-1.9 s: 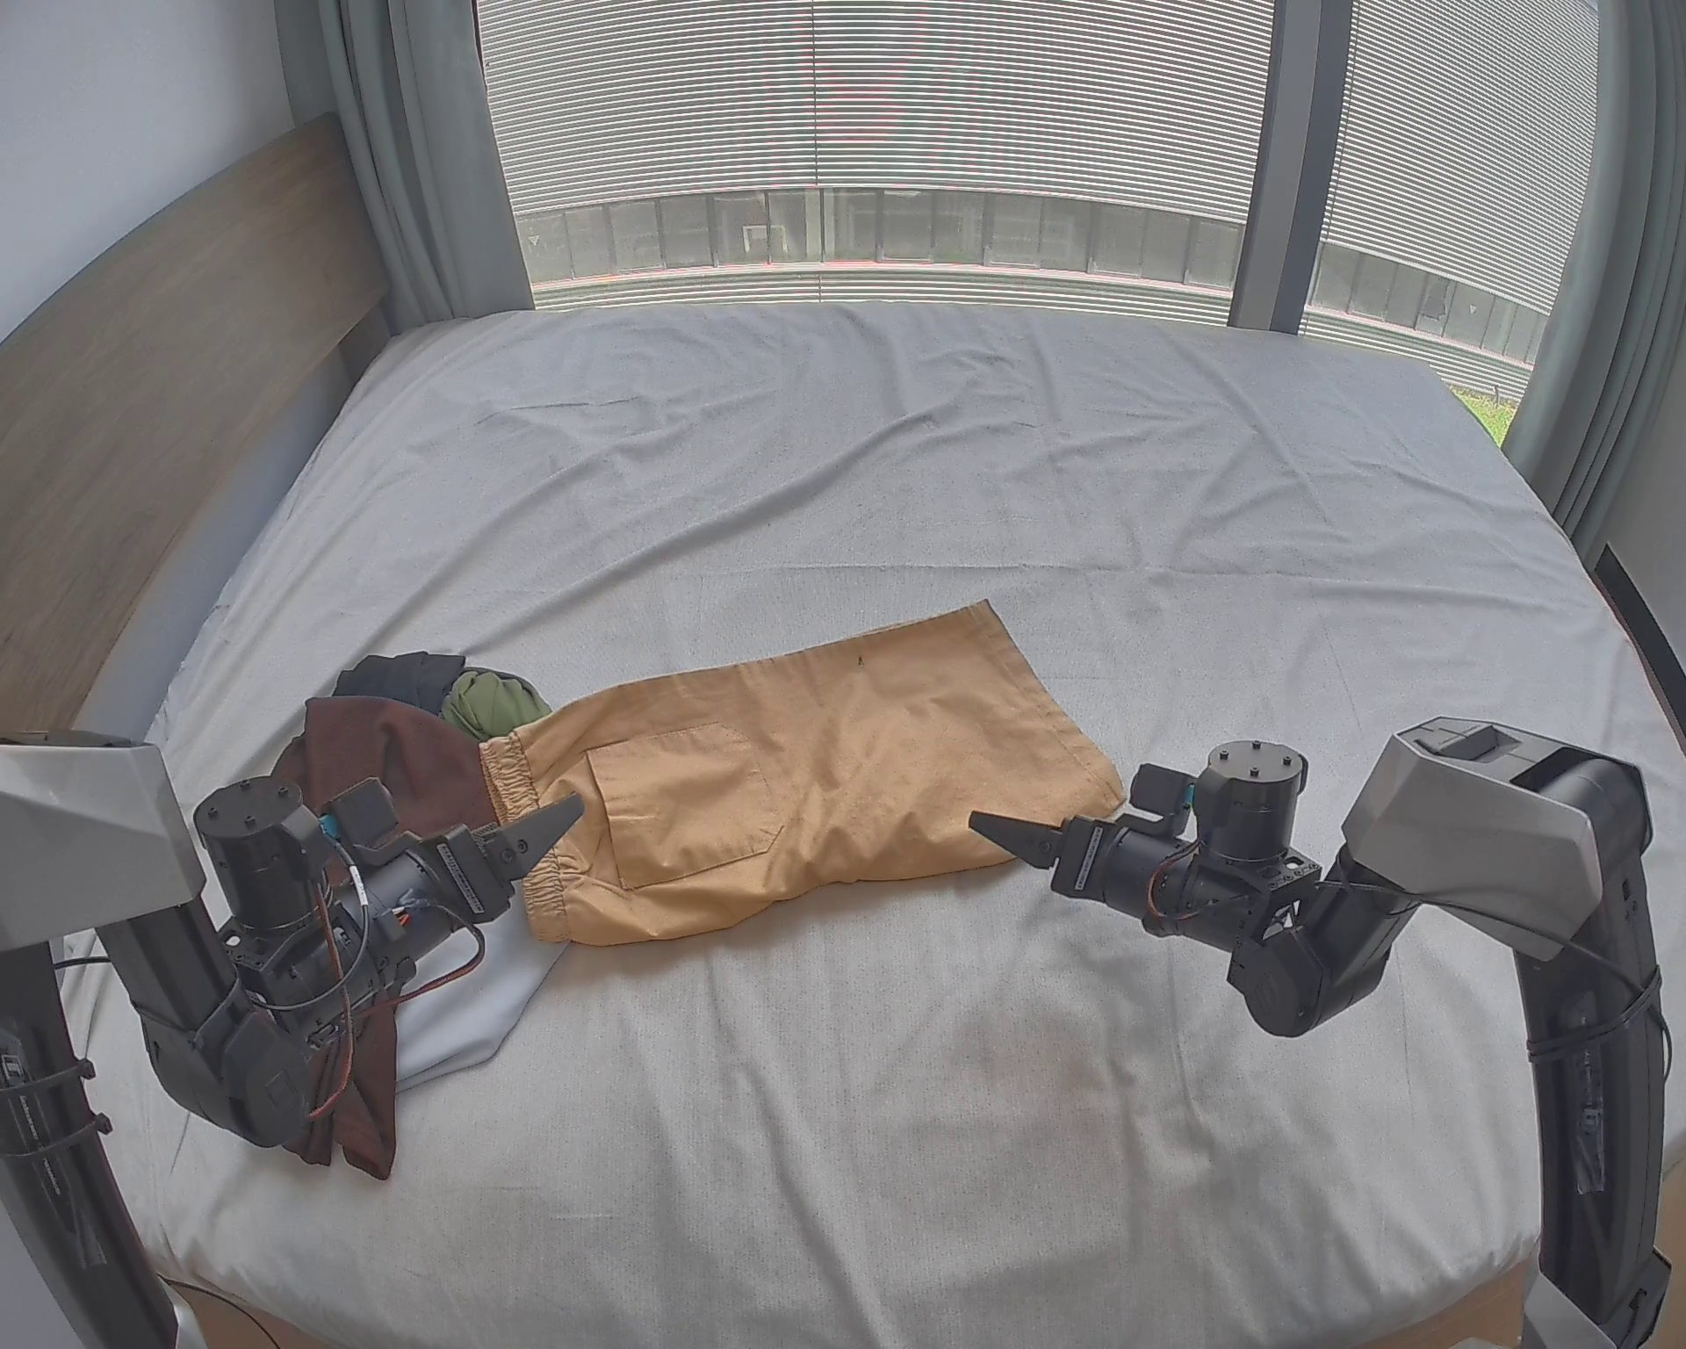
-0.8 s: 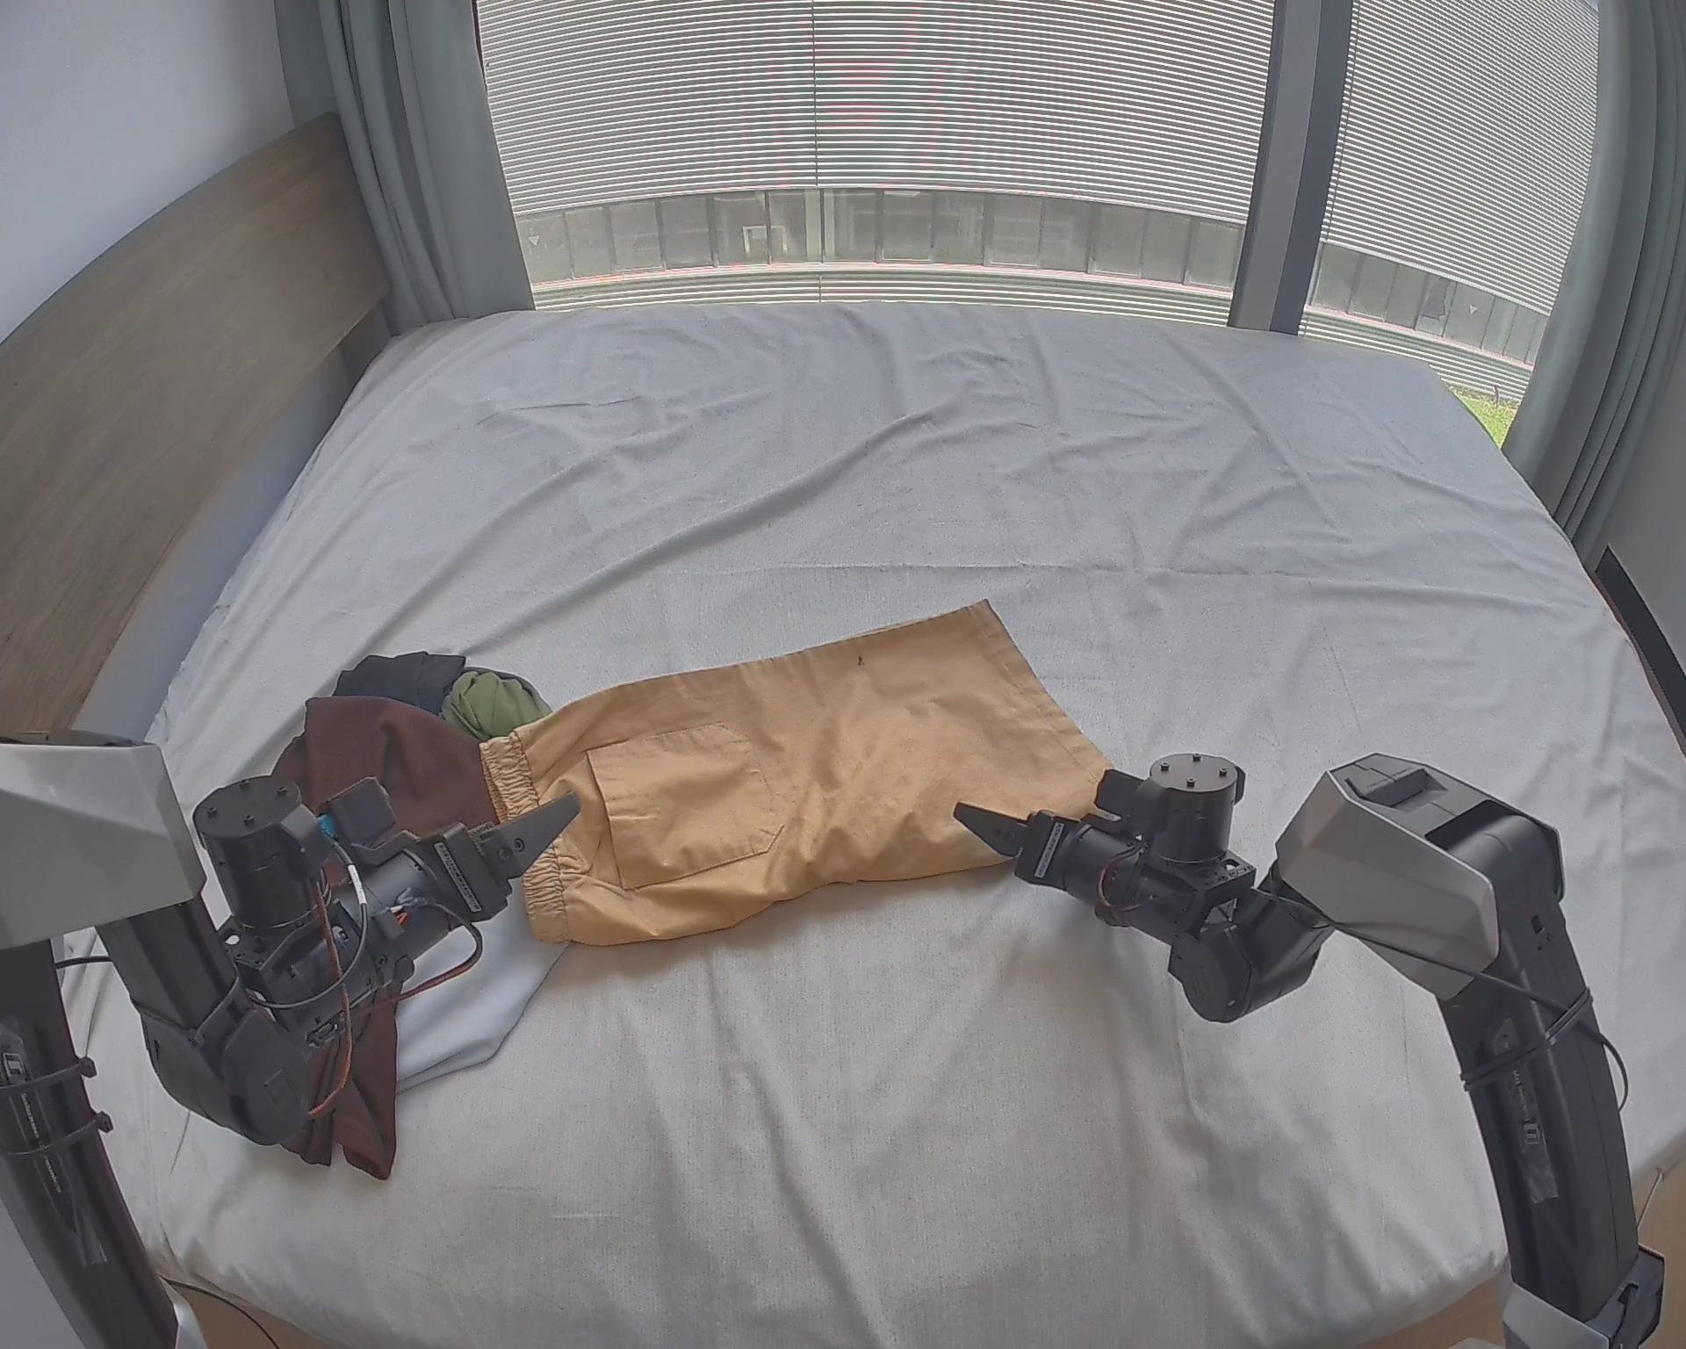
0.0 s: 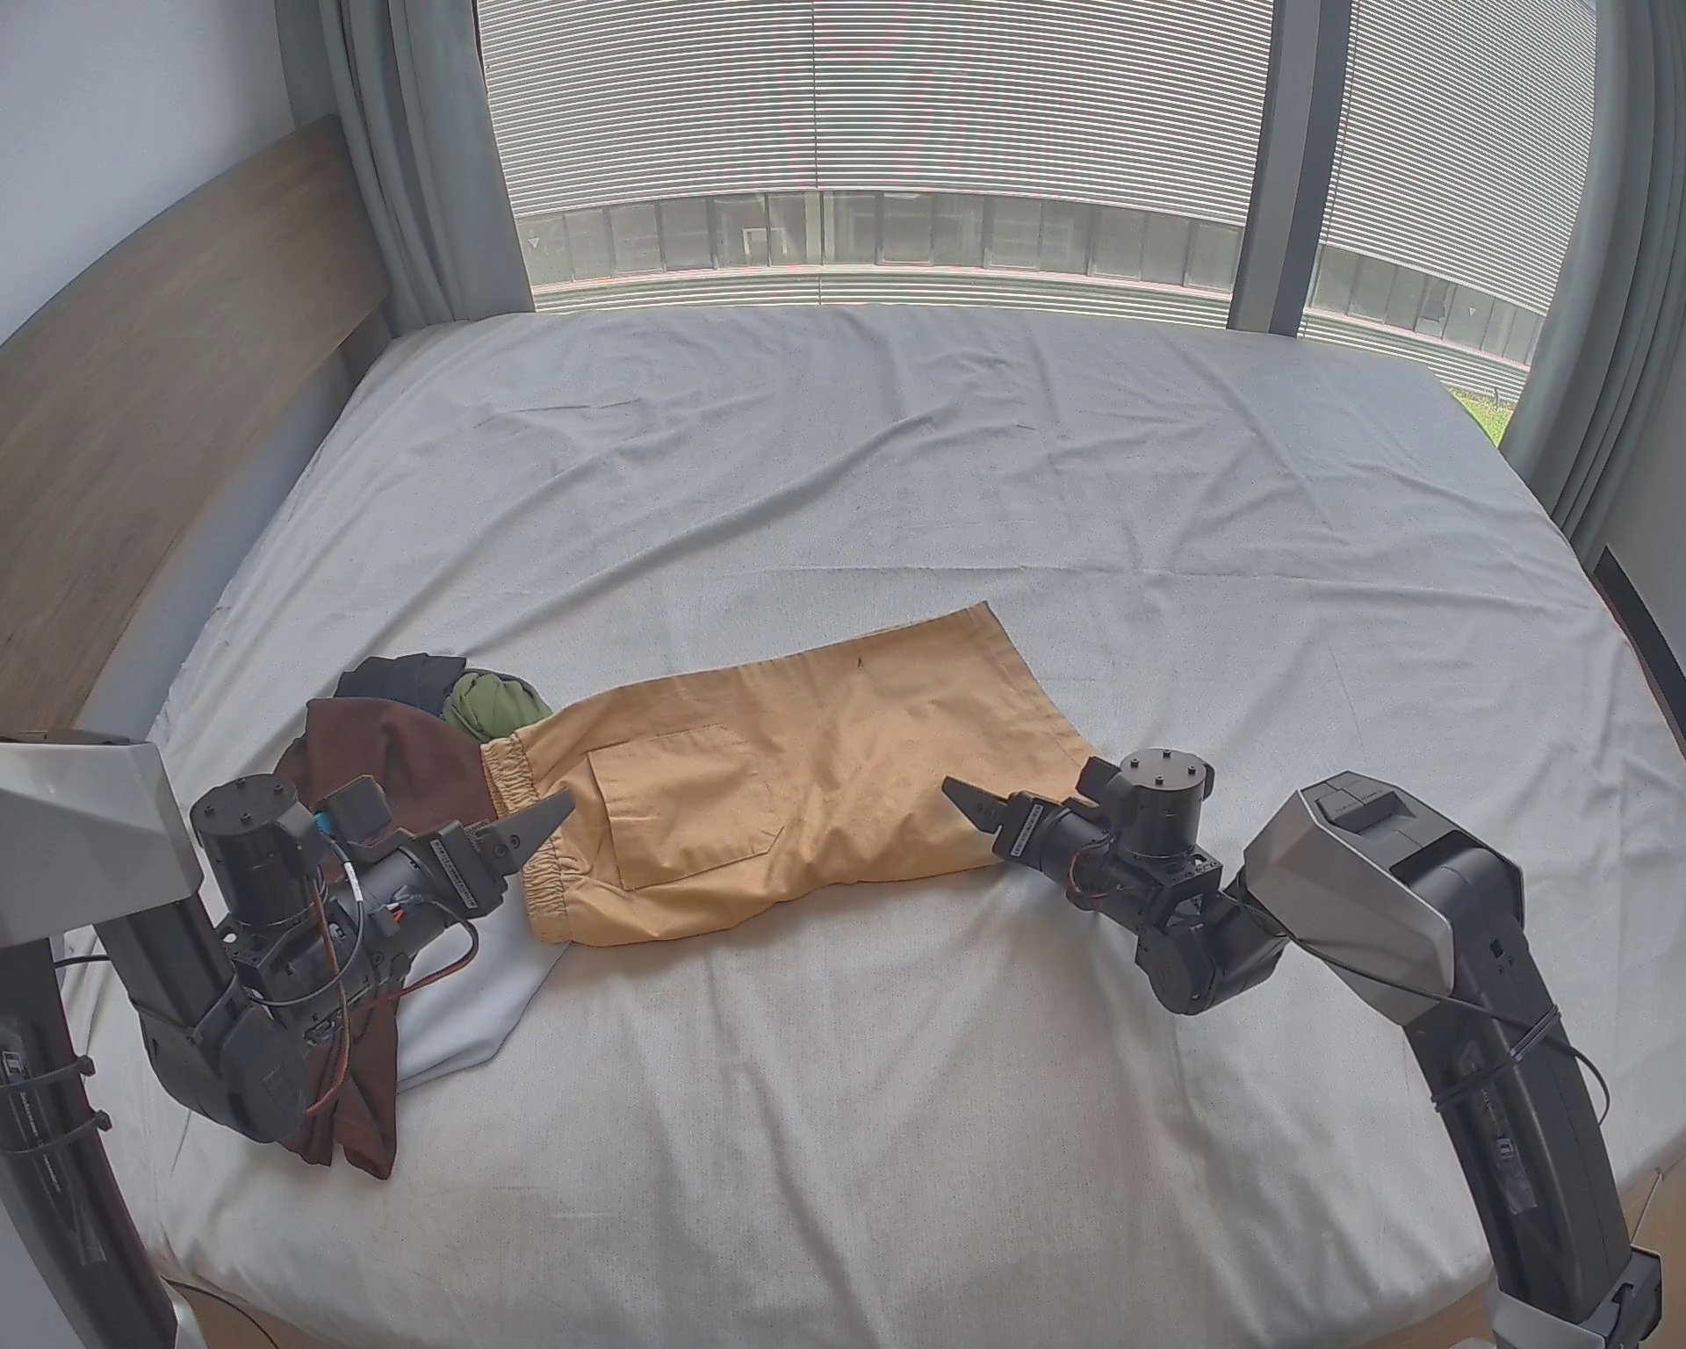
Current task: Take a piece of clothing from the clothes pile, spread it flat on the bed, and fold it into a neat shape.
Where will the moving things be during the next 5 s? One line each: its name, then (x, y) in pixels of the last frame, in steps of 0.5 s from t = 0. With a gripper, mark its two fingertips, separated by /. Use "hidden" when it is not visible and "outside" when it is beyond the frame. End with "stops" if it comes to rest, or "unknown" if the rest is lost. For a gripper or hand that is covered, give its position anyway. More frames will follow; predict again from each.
tan shorts: (806, 775) (806, 775) (809, 778) (823, 789) (855, 818) (893, 854) (925, 877) stops
robot's left gripper: (488, 823)/(567, 797) (489, 824)/(567, 797) (486, 824)/(564, 797) (487, 827)/(566, 800) (487, 827)/(566, 800) (490, 829)/(569, 803) (493, 831)/(572, 805) (510, 854)/(591, 830) (537, 891)/(619, 870) (581, 922)/(664, 901) (618, 938)/(697, 913)
robot's right gripper: (947, 791)/(1021, 813) (952, 794)/(1021, 816) (996, 798)/(1000, 799) (1016, 817)/(1020, 818) (1063, 845)/(1067, 846) (1110, 904)/(1114, 905) (1137, 942)/(1142, 943) (1113, 951)/(1168, 955) (1095, 1036)/(1175, 1031) (1081, 935)/(1151, 933) (1084, 895)/(1152, 898)

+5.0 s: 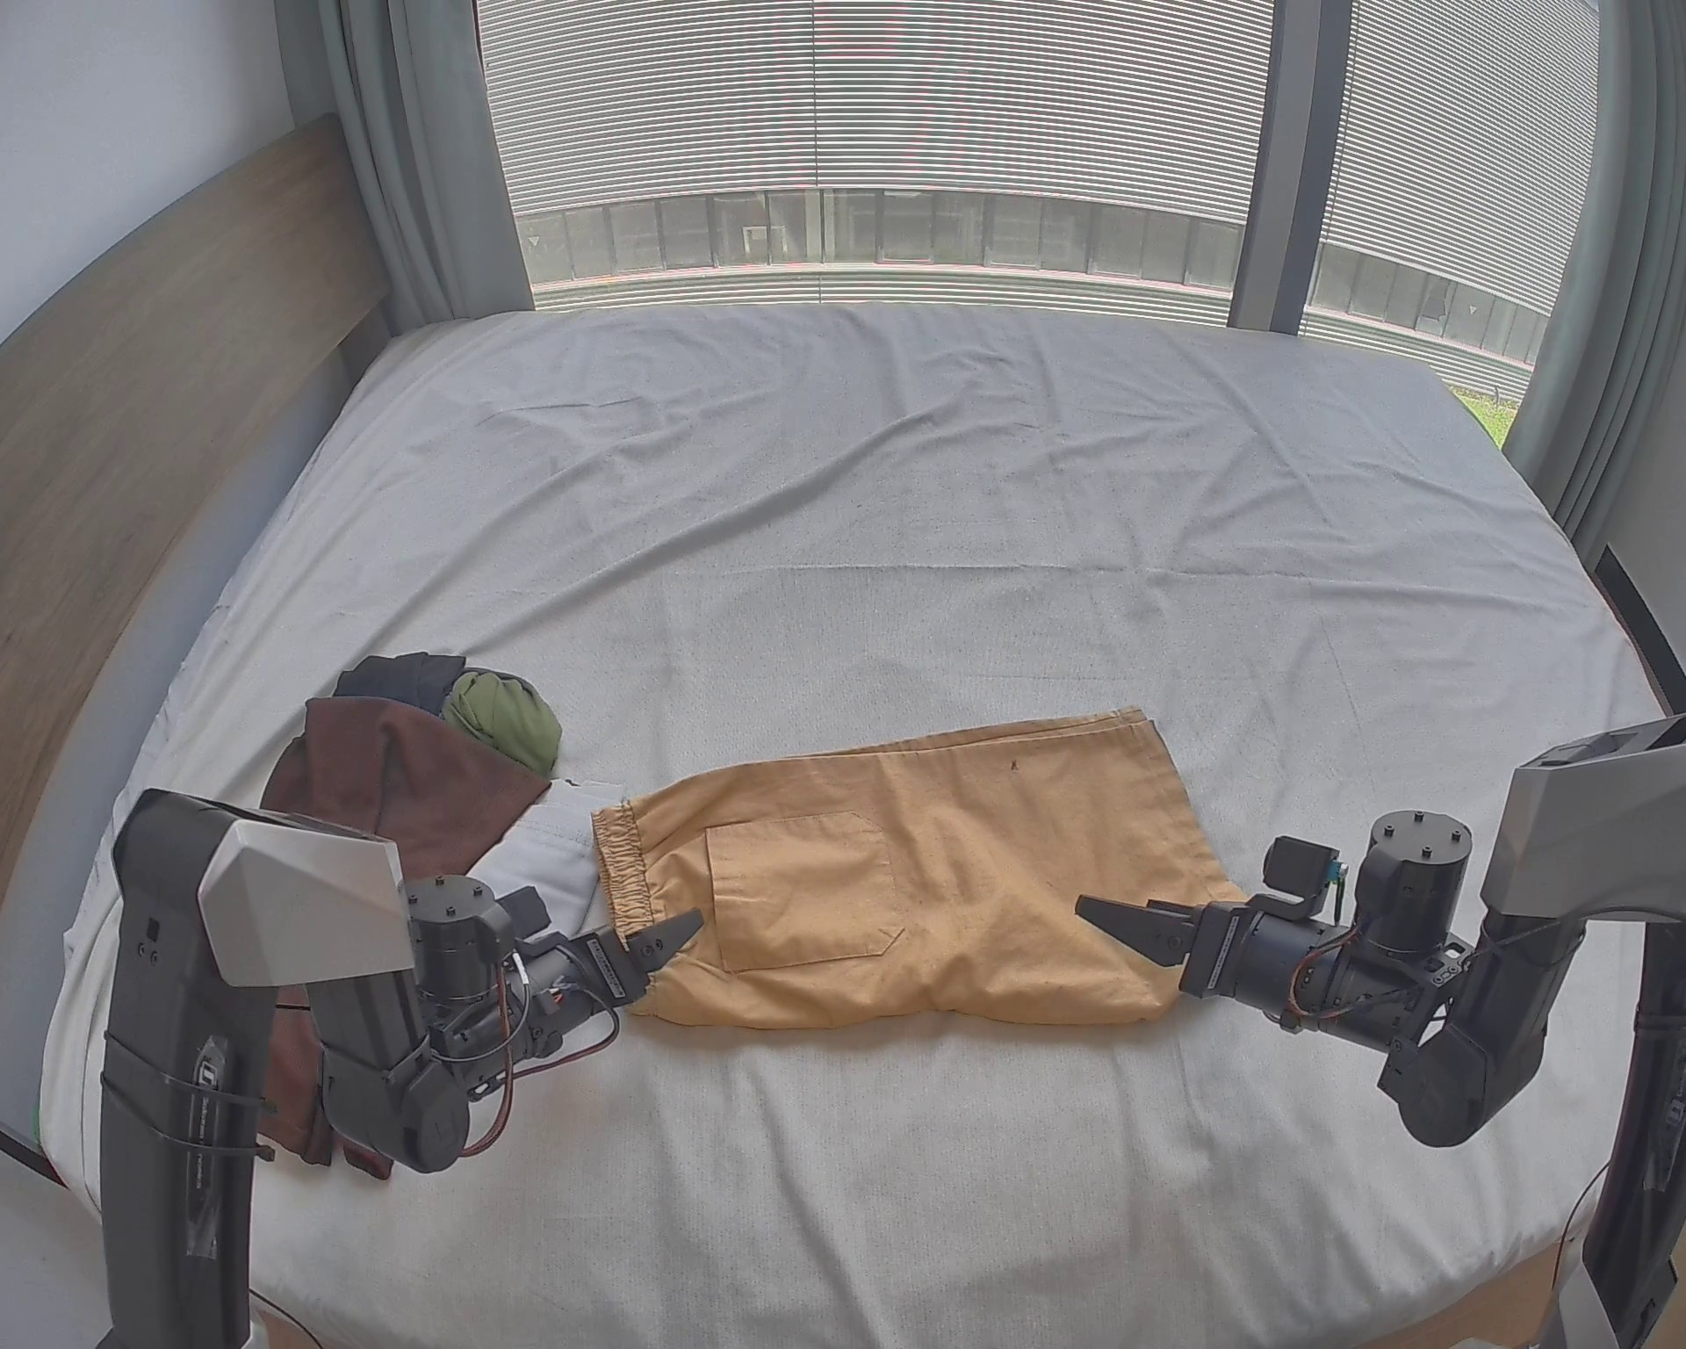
tan shorts: (925, 880) (925, 880) (918, 884) (910, 889) (893, 897) (843, 916) (846, 919) (880, 917) (914, 912) (942, 909) (969, 906)
robot's left gripper: (618, 938)/(697, 913) (645, 943)/(722, 915) (656, 931)/(728, 895) (675, 921)/(685, 916) (641, 936)/(651, 931) (566, 936)/(575, 931) (595, 914)/(604, 909) (681, 887)/(692, 883) (747, 876)/(758, 873) (810, 856)/(822, 853) (898, 839)/(911, 836)
robot's right gripper: (1084, 895)/(1152, 898) (1083, 897)/(1151, 899) (1079, 906)/(1149, 907) (1077, 911)/(1146, 912) (1073, 924)/(1142, 925) (1069, 929)/(1139, 929) (1066, 932)/(1137, 931) (1070, 929)/(1140, 929) (1073, 925)/(1143, 926) (1093, 903)/(1161, 907) (1145, 847)/(1207, 858)

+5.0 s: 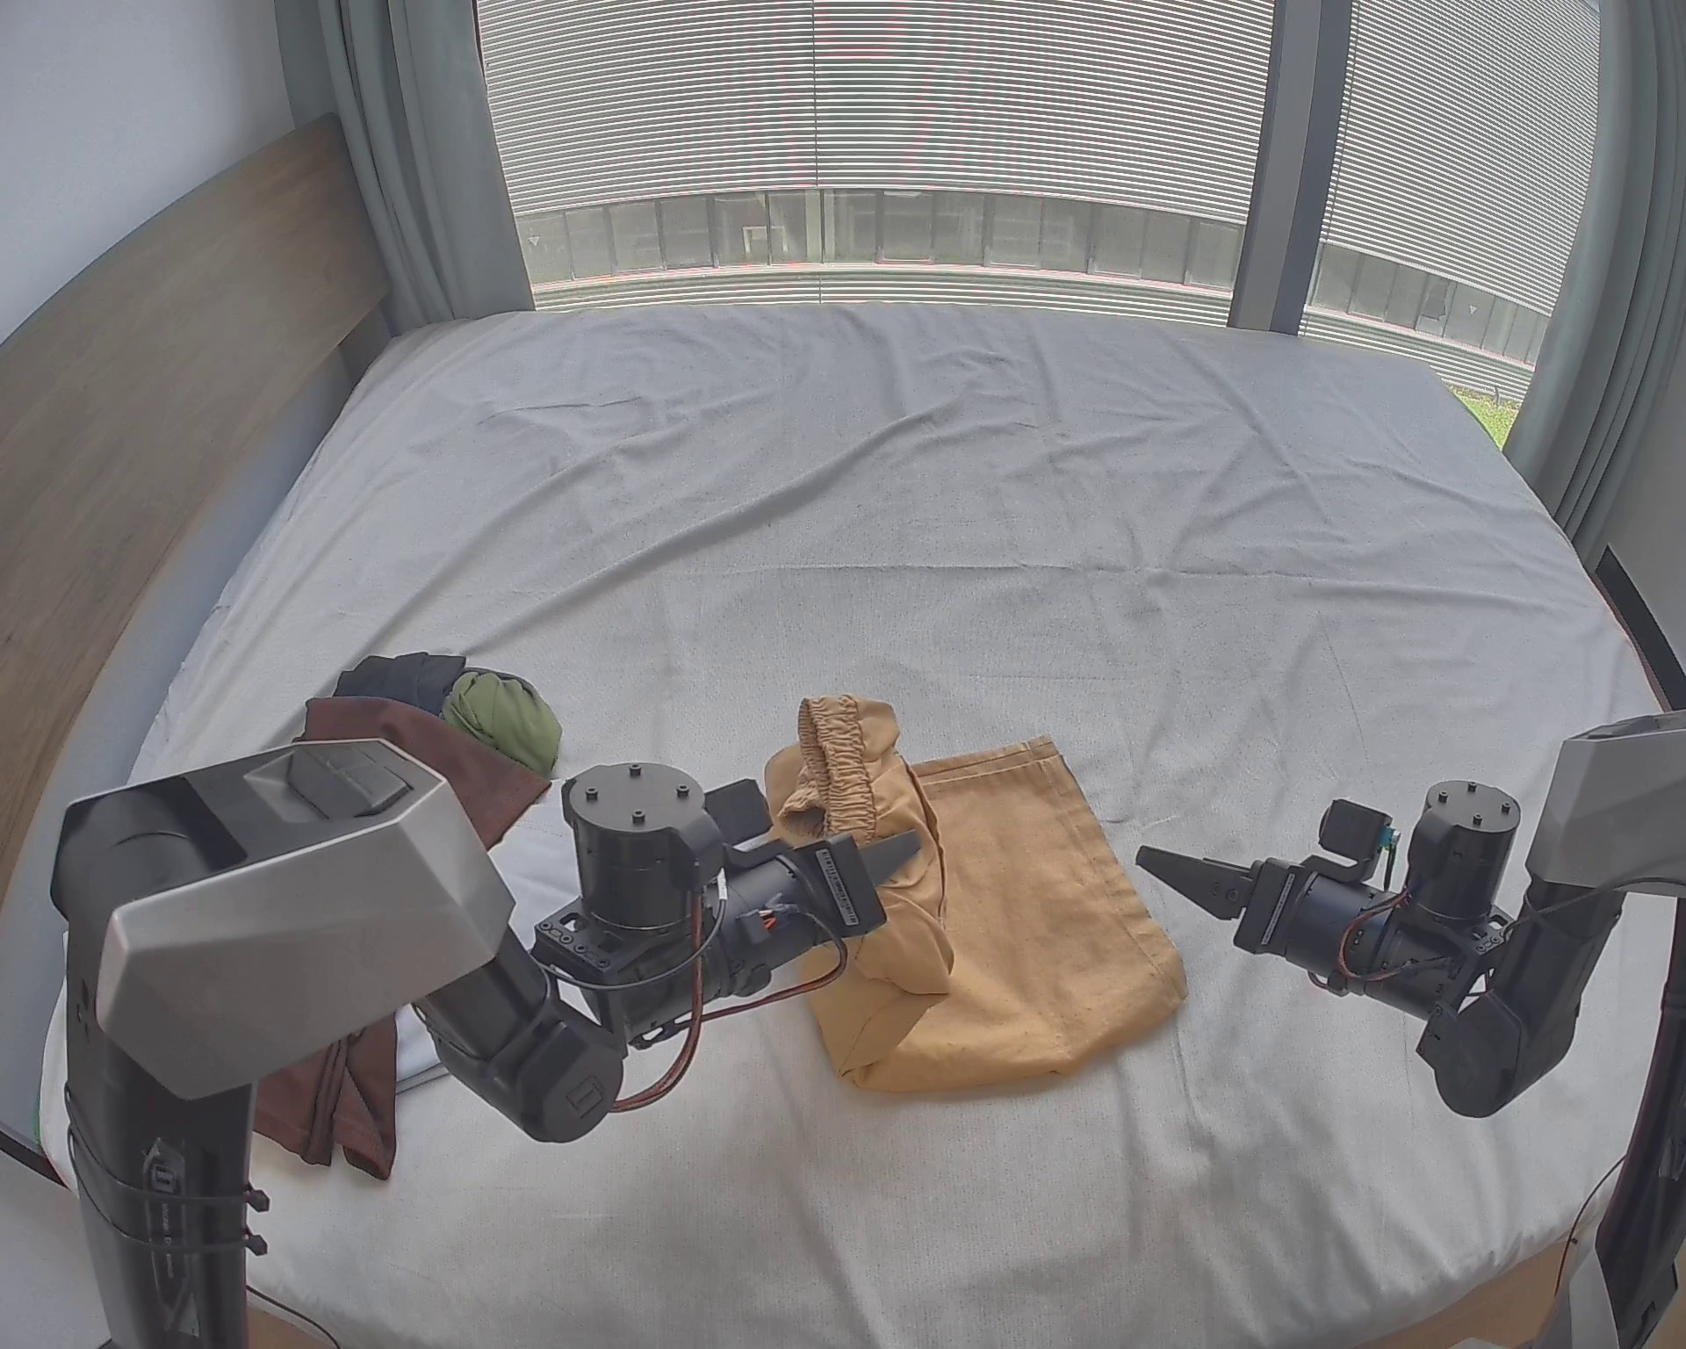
robot's left gripper: (898, 839)/(911, 836) (980, 824)/(993, 818) (999, 861)/(1012, 856) (999, 868)/(1051, 850) (948, 893)/(1051, 867) (804, 834)/(910, 807) (578, 740)/(664, 708) (506, 799)/(602, 812) (543, 870)/(640, 897) (551, 878)/(649, 906) (550, 880)/(648, 909)
robot's right gripper: (1145, 847)/(1207, 858) (1161, 831)/(1221, 844) (1171, 821)/(1230, 835) (1172, 819)/(1231, 833) (1171, 823)/(1229, 838) (1163, 834)/(1222, 846) (1159, 845)/(1219, 856) (1158, 896)/(1222, 904) (1130, 968)/(1195, 975) (1079, 976)/(1149, 978) (1052, 970)/(1115, 973)

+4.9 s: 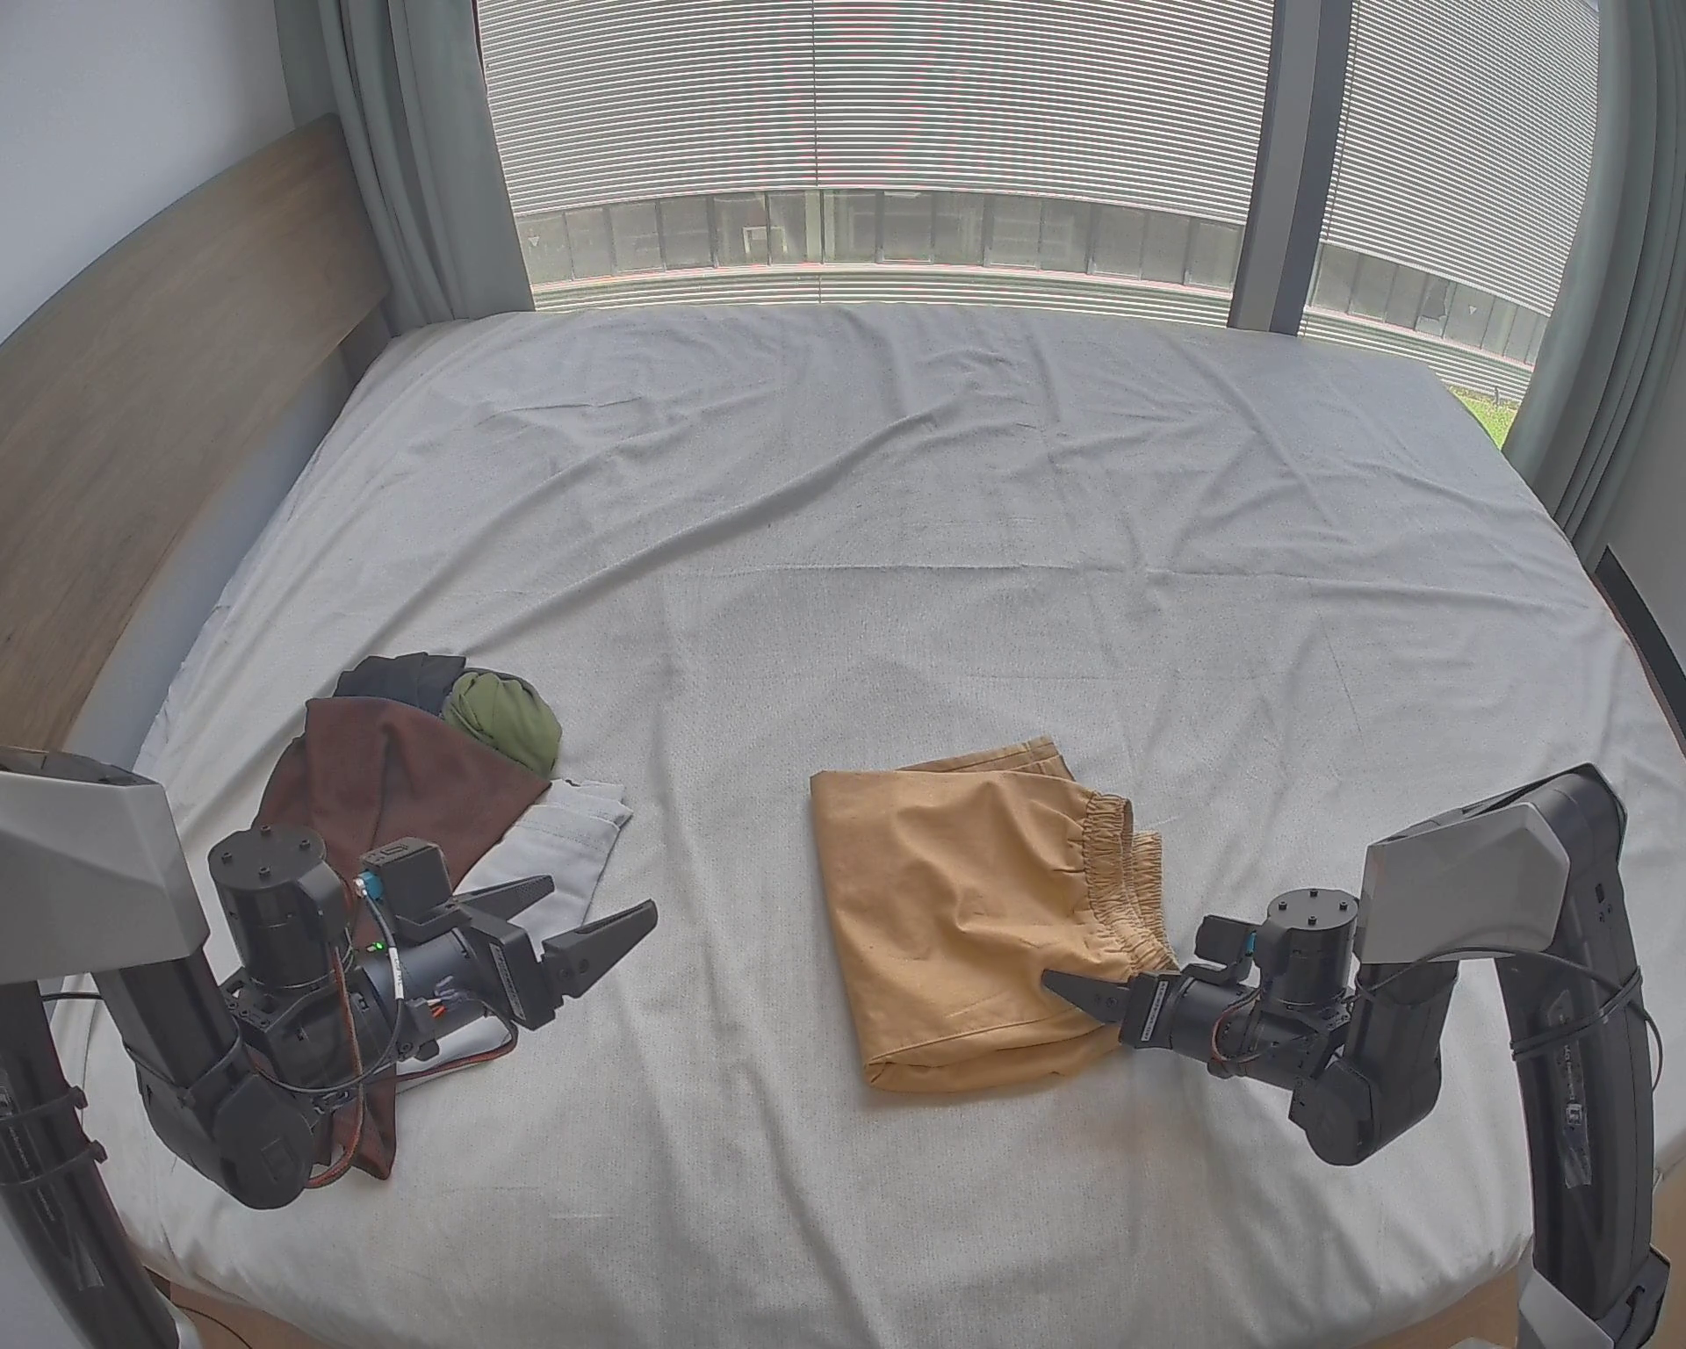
tan shorts: (991, 919) (985, 917) (962, 862) (954, 766) (944, 667) (920, 587) (915, 609) (925, 688) (936, 750) (953, 770) (956, 772)
robot's right gripper: (1048, 969)/(1121, 972) (1072, 971)/(1081, 971) (1030, 831)/(1038, 832) (1012, 727)/(1020, 729) (988, 581)/(996, 585) (962, 502)/(971, 506) (946, 522)/(955, 526) (979, 622)/(988, 625) (998, 755)/(1007, 758) (993, 828)/(1039, 840) (928, 909)/(1015, 914)

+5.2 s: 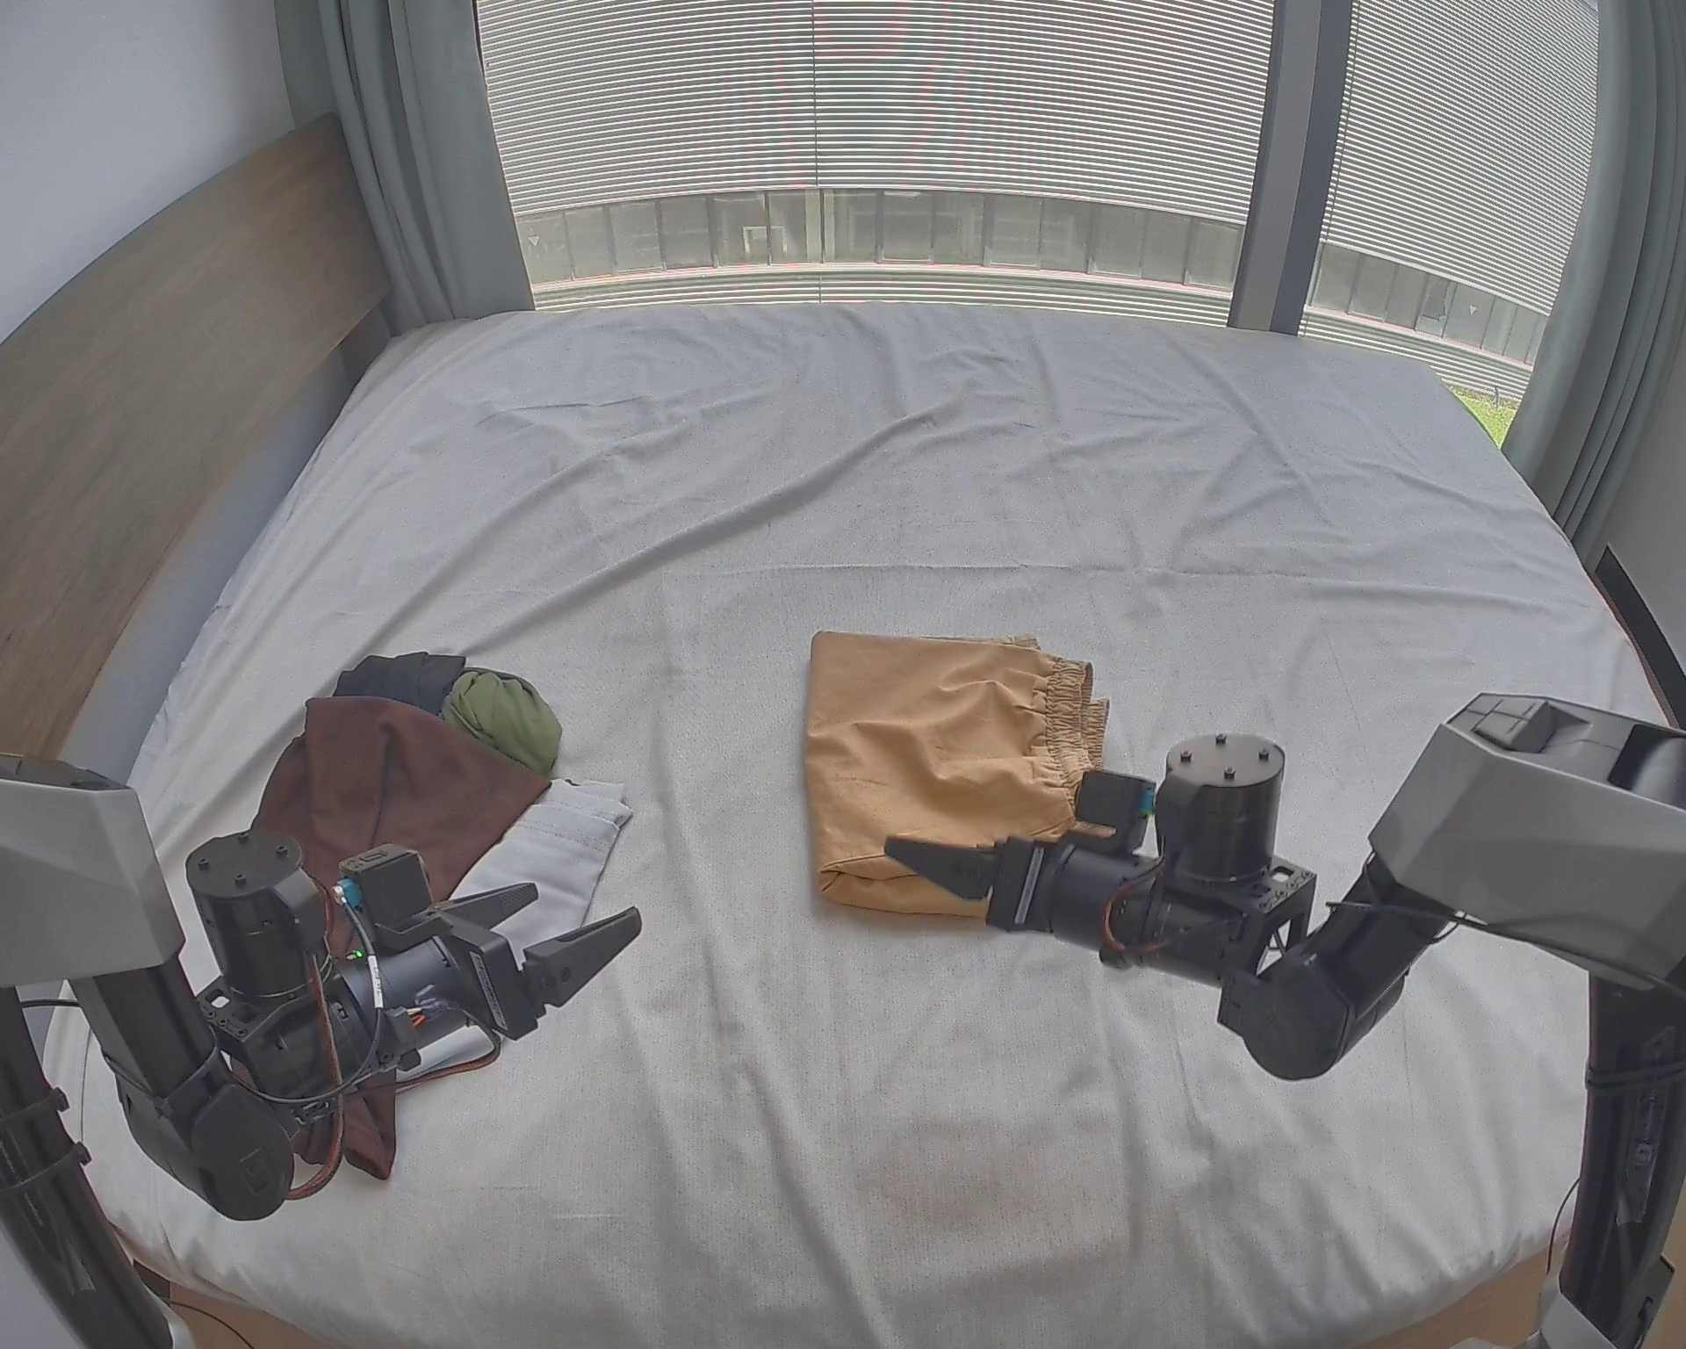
robot's left gripper: (534, 887)/(632, 916) (535, 888)/(633, 916) (534, 889)/(632, 918) (516, 807)/(608, 826) (370, 765)/(435, 806) (230, 939)/(281, 1033) (162, 1150)/(273, 1248) (79, 1129)/(199, 1200) stops
robot's right gripper: (894, 839)/(981, 847) (964, 715)/(1037, 742) (987, 794)/(1057, 817) (1065, 669)/(1139, 698) (1363, 642)/(1419, 652) (1622, 896)/(1645, 841) (1633, 1062)/outside (1606, 1111)/outside (1598, 1117)/(1684, 1059) (1599, 1119)/outside (1625, 1094)/outside

